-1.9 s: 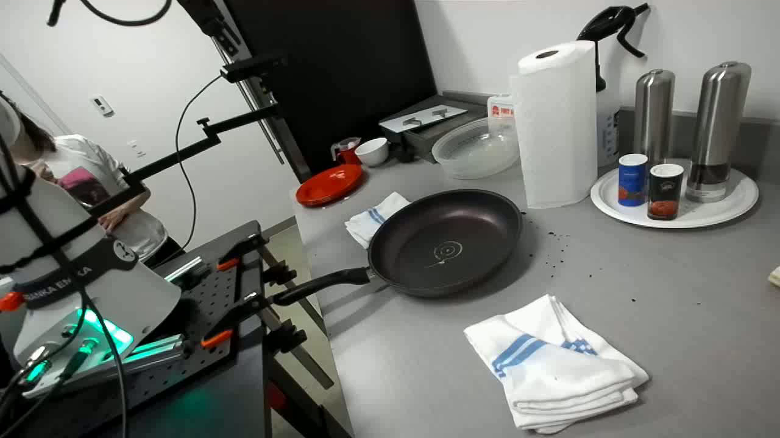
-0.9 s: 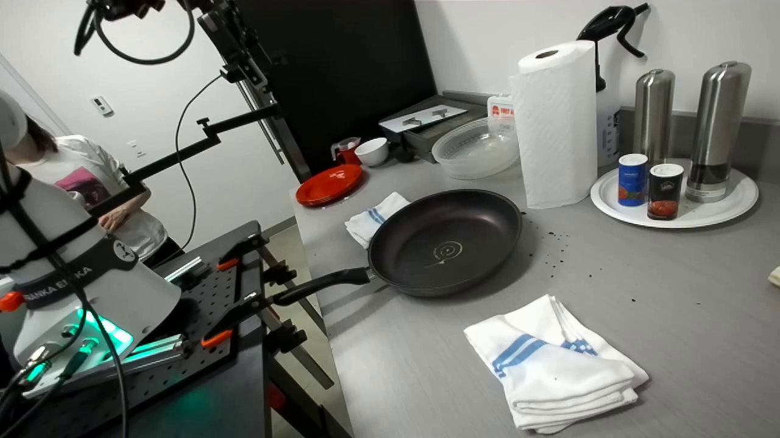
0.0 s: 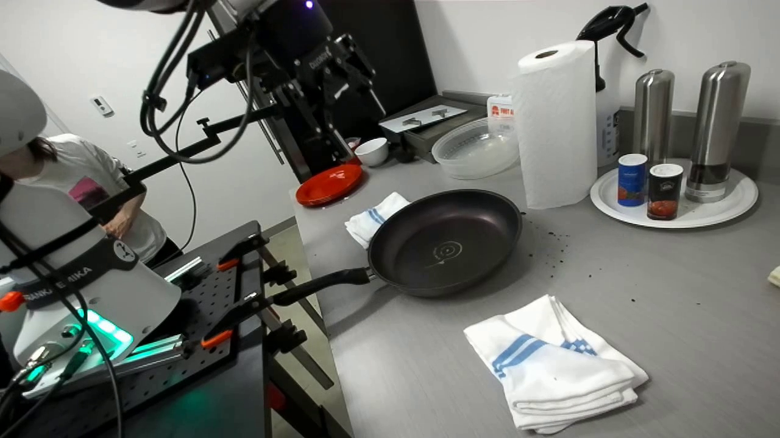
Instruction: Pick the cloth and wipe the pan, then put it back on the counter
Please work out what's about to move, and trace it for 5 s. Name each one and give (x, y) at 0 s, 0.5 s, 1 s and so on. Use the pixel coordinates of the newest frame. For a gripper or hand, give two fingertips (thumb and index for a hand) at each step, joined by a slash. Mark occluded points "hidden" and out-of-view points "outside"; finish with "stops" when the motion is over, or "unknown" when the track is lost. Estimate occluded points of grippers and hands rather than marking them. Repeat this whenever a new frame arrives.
hand on the right: (108, 223)/(104, 231) (114, 227)/(109, 235) (119, 230)/(115, 238) (123, 232)/(119, 241) (123, 232)/(119, 241) (119, 230)/(115, 238) (115, 226)/(110, 235) stops
gripper: (351, 157)/(381, 120) (420, 205)/(457, 158) (485, 245)/(520, 196) (502, 296)/(537, 248) (502, 304)/(537, 258) (504, 302)/(538, 256) (491, 314)/(526, 269) (484, 342)/(519, 299) (497, 368)/(532, 322) (515, 379)/(544, 338) (532, 365)/(545, 345)

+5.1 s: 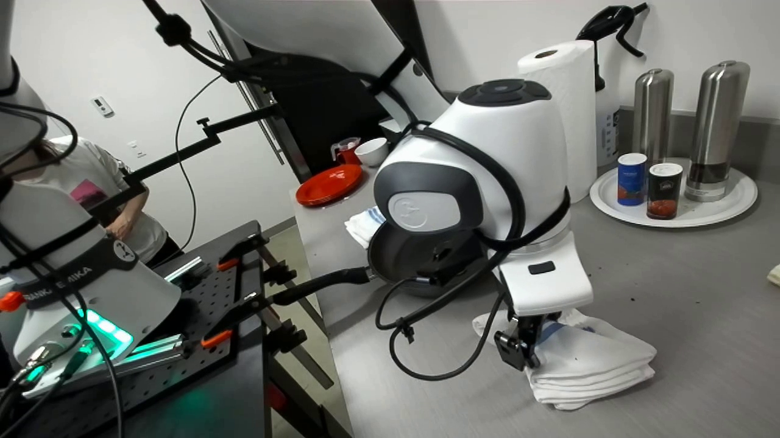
white cloth with blue stripes: (572, 355) (573, 351) (574, 347) (575, 344) (576, 340) (578, 332) (572, 326) (562, 324) (532, 291) (502, 258) (476, 237)
gripper: (530, 366)/(548, 340) (519, 371)/(550, 326) (531, 361)/(547, 336) (530, 360)/(550, 326) (523, 358)/(549, 313) (530, 339)/(543, 316) (529, 326)/(534, 318) (523, 325)/(528, 317) (521, 308)/(526, 299) (491, 259)/(494, 251) (441, 237)/(442, 231)

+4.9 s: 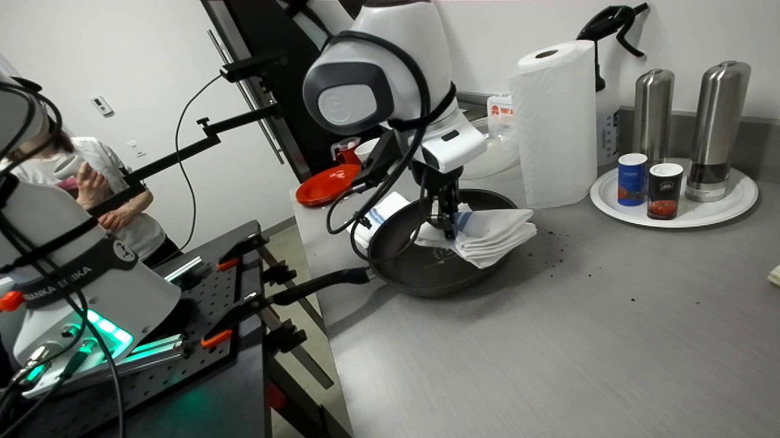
white cloth with blue stripes: (480, 234) (466, 246) (463, 255) (466, 258) (474, 259) (477, 259) (480, 259) (472, 244) (457, 234) (442, 228) (419, 230)
hand on the left: (78, 174)/(87, 164) (87, 179)/(98, 171) (93, 185)/(104, 176) (96, 192)/(110, 184) (100, 201)/(115, 193) (113, 201)/(129, 194) (126, 202)/(144, 195) (135, 190)/(151, 182) (138, 185)/(153, 178) (140, 187)/(156, 180) (142, 191)/(157, 183)
hand on the right: (106, 214)/(100, 221) (106, 214)/(100, 222) (106, 214)/(100, 223) (106, 214)/(100, 223) (108, 217)/(104, 225) (112, 218)/(106, 226) (115, 219)/(108, 227) (118, 220)/(111, 229) stops
gripper: (452, 238)/(453, 232) (434, 249)/(435, 244) (445, 267)/(446, 262) (452, 276)/(453, 272) (464, 284)/(465, 280) (471, 287)/(472, 282) (469, 280)/(470, 275) (458, 258)/(460, 253) (442, 244)/(443, 240) (427, 238)/(428, 235) (401, 239)/(403, 235)

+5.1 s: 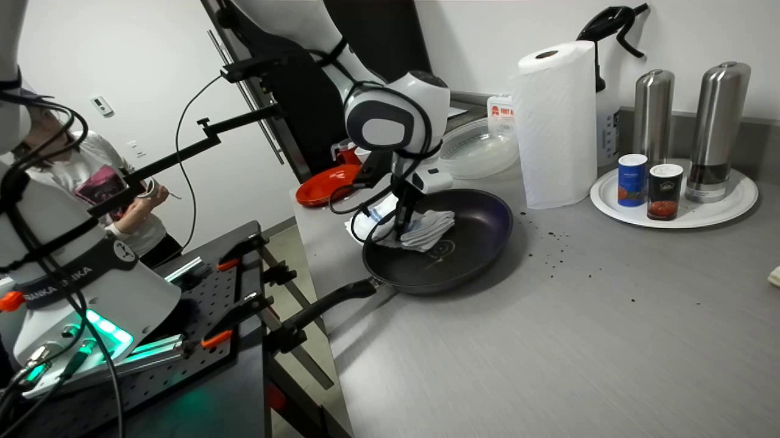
white cloth with blue stripes: (416, 230) (406, 231) (416, 223) (465, 226) (534, 240) (538, 273) (542, 307) (544, 335) stops
hand on the left: (143, 191)/(157, 184) (123, 184)/(134, 175) (82, 169)/(94, 160) outside outside outside outside outside outside outside outside
gripper: (398, 240)/(400, 236) (387, 242)/(388, 238) (394, 226)/(395, 222) (436, 214)/(437, 210) (498, 244)/(500, 237) (519, 298)/(523, 290) (509, 325)/(513, 317) (499, 334)/(508, 318) (476, 343)/(500, 305) (459, 327)/(485, 286) (426, 294)/(445, 254)

